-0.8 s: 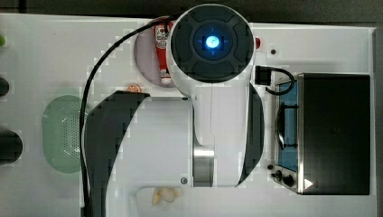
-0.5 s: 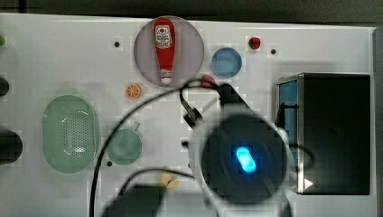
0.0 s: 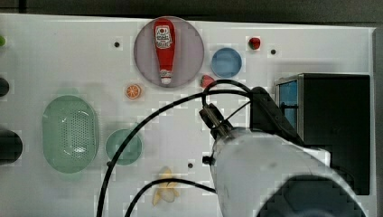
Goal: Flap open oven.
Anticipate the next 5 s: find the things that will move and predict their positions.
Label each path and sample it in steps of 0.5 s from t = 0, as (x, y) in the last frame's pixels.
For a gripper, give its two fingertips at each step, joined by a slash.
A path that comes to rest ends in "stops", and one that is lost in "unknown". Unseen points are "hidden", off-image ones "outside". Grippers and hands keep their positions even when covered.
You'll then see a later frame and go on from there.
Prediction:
blue oven door with black handle: (288, 125) (288, 125) (288, 125) (288, 125) (288, 125) (288, 125) (288, 125) (283, 125) (272, 124) (260, 124) (254, 124)
gripper: (241, 157)/(215, 121) (228, 144)/(221, 133) (249, 144)/(240, 135) (303, 140)/(292, 136) (311, 134)/(300, 131) (299, 133)/(289, 131) (300, 131)/(290, 130) (294, 130)/(284, 130) (275, 127)/(266, 127) (248, 123)/(240, 124) (233, 131)/(226, 132)

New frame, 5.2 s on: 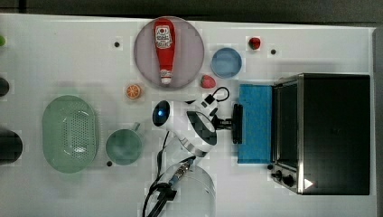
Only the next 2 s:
gripper: (231, 127)/(224, 127) (220, 113)/(212, 110) (205, 113)/(197, 105) (224, 120)/(215, 109) (230, 143)/(222, 131)

